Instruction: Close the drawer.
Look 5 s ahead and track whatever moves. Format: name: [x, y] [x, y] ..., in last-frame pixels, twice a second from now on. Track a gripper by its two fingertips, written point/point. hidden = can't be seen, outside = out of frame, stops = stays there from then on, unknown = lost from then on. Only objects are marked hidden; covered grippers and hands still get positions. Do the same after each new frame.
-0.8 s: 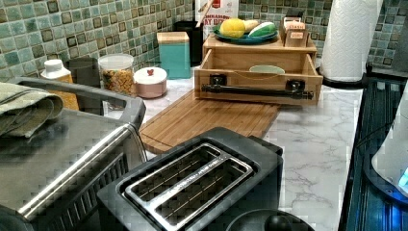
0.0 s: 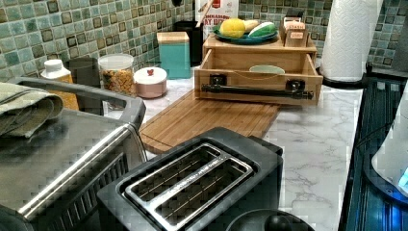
wooden drawer with black handle: [258, 77] [258, 77] [258, 77] [258, 77] [258, 77] [258, 77] [258, 76] [258, 74] [258, 70] [258, 65] [258, 60]
black robot gripper: [175, 6]/[178, 3] [181, 32]/[184, 28] [189, 53]/[191, 50] [198, 75]/[200, 71] [218, 96]/[220, 93] [240, 105]/[242, 103] [248, 105]/[250, 102] [249, 99]/[251, 97] [247, 95]/[249, 93] [248, 86]/[250, 84] [249, 77]/[251, 75]

